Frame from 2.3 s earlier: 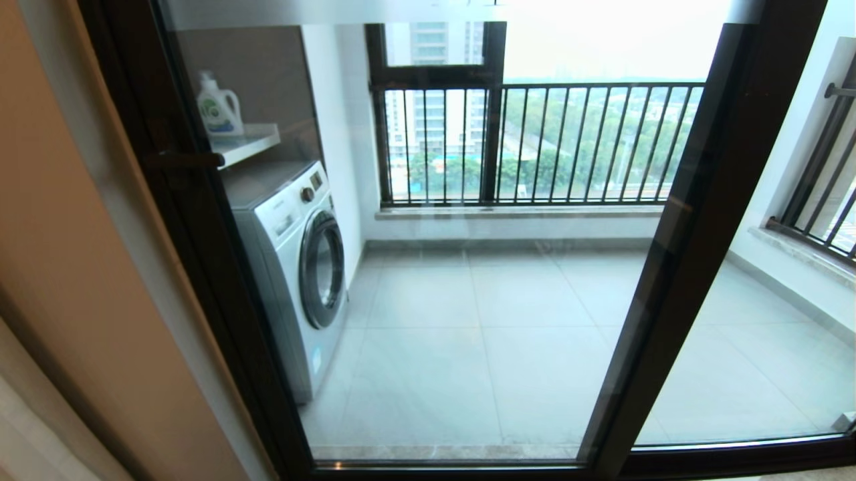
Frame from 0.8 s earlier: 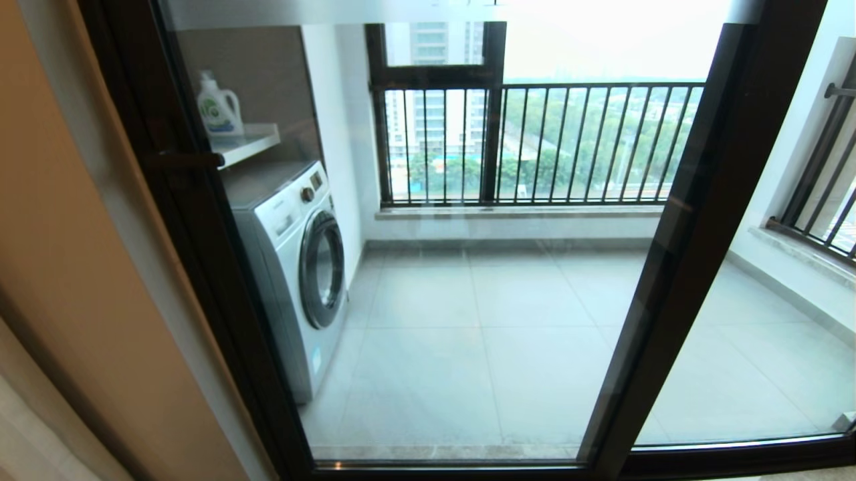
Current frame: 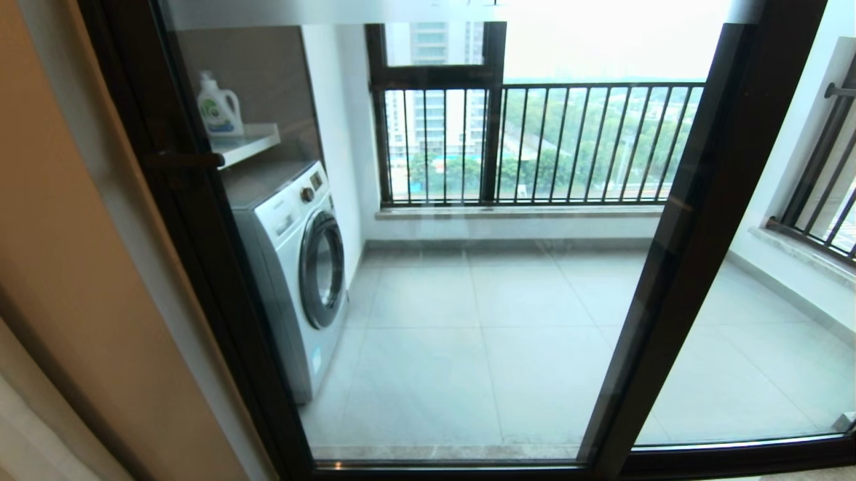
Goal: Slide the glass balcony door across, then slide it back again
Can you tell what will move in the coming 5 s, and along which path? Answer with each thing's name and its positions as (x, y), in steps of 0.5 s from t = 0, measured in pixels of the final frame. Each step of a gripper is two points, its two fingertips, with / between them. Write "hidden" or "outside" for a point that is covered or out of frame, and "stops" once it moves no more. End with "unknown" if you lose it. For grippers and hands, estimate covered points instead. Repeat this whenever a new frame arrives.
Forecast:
robot's left gripper: outside (125, 135)/(128, 135) (170, 109)/(173, 109) (188, 115)/(190, 115) (204, 125)/(205, 125) (210, 144)/(212, 144) (207, 169)/(209, 169) (210, 179)/(212, 179) (198, 185)/(200, 185) (190, 199)/(192, 199) (176, 205)/(178, 205)

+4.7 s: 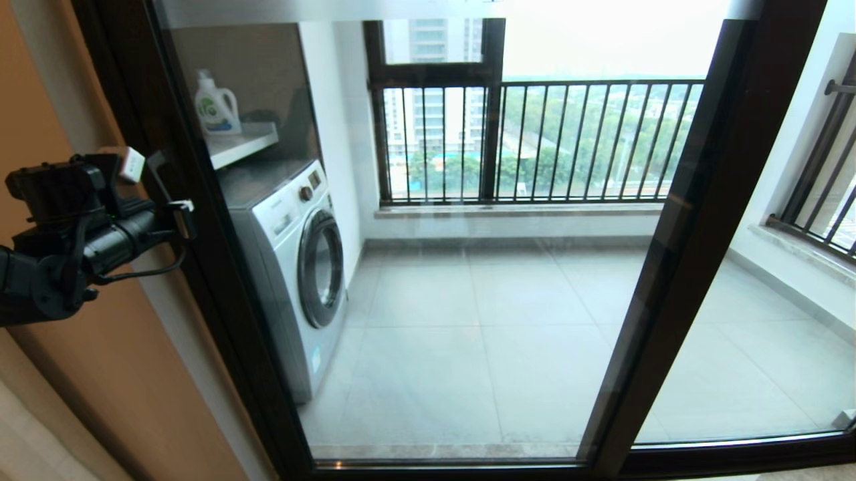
robot's left gripper: (185, 201)/(187, 201) (175, 205)/(177, 205) (190, 178)/(192, 178) (170, 136)/(173, 137) (119, 130)/(121, 130) (120, 153)/(122, 153) (149, 160)/(151, 160) (183, 164)/(185, 165) (202, 164)/(204, 164) stops

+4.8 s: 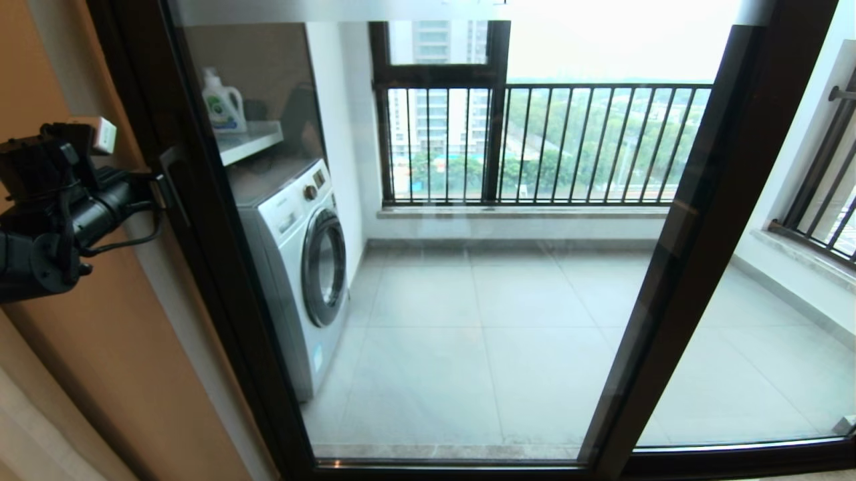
sliding glass door with black frame: (468, 228) (469, 228) (474, 228) (509, 228) (544, 227) (587, 229) (638, 232) (676, 238) (698, 243) (710, 246) (717, 249)
robot's left gripper: (203, 162)/(205, 162) (202, 161)/(204, 162) (204, 161)/(206, 161) (220, 160)/(222, 161) (286, 160)/(288, 160) (341, 159)/(343, 159) (389, 148)/(391, 149) (385, 161)/(387, 161) (289, 160)/(292, 160) (71, 183)/(75, 183) outside

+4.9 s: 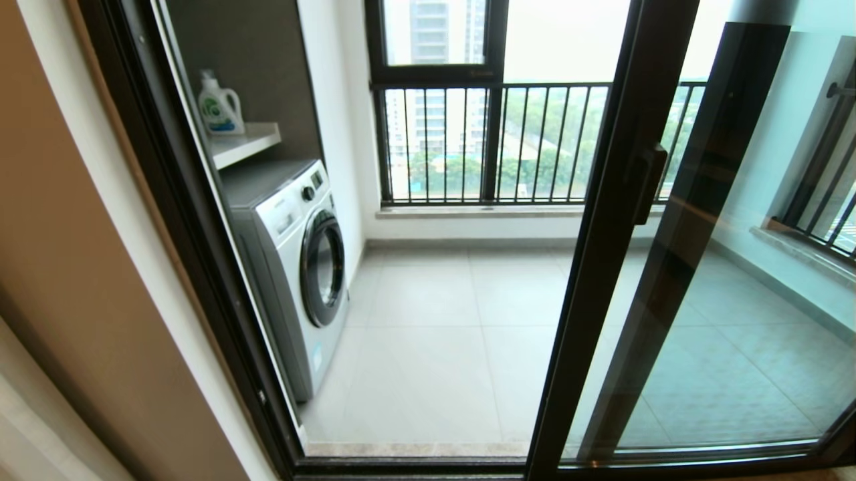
robot's right gripper: outside outside outside outside outside outside outside outside (701, 125)/(703, 125) (605, 113)/(607, 113) (589, 141)/(591, 141)

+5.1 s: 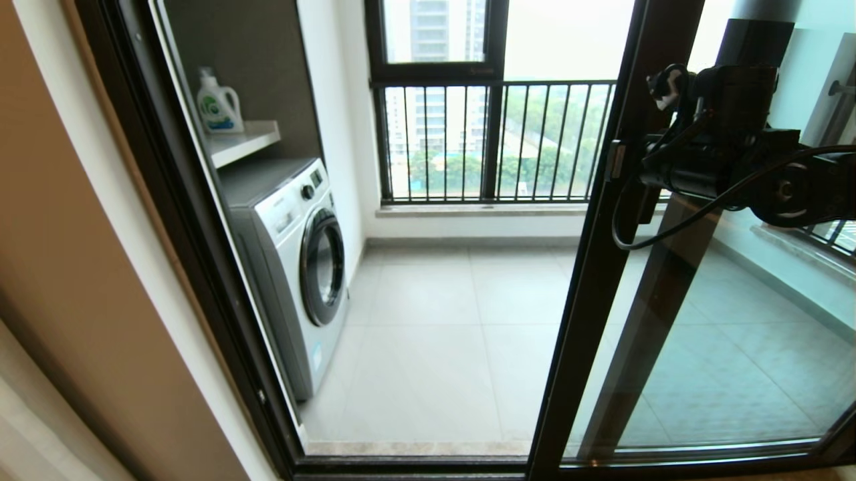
sliding glass door with black frame: (718, 250) (721, 251) (725, 252) (734, 255) (743, 258) (752, 262) (756, 263) (760, 265) stops
robot's right gripper: (594, 145)/(596, 145) (620, 153)/(622, 153) (641, 153)/(644, 153) (665, 153)/(668, 154) (683, 154)/(685, 154) (713, 156)/(715, 156) (733, 160)/(735, 160) (750, 161)/(752, 161) (752, 164)/(755, 164) (744, 151)/(746, 151) (761, 142)/(764, 142)

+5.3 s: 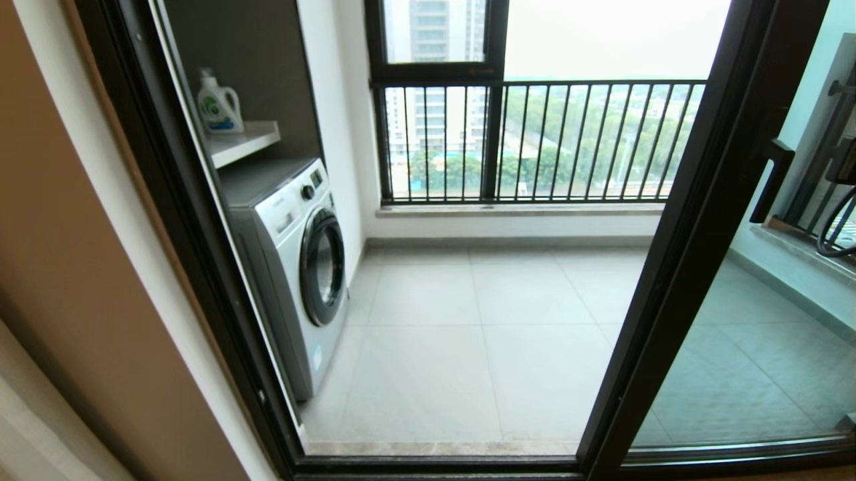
sliding glass door with black frame: (765, 267) (765, 267) (765, 267) (763, 266) (756, 264) (746, 260) (733, 256) (716, 250) (698, 244) (681, 239) (663, 235)
robot's right gripper: (825, 137)/(828, 137) (838, 158)/(840, 159) (799, 150)/(802, 150) (754, 150)/(756, 150) (725, 143)/(727, 143) (705, 138)/(707, 138) (672, 142)/(674, 142) (627, 146)/(630, 146) (573, 157)/(575, 157) (527, 163)/(529, 163) (492, 168)/(494, 168)

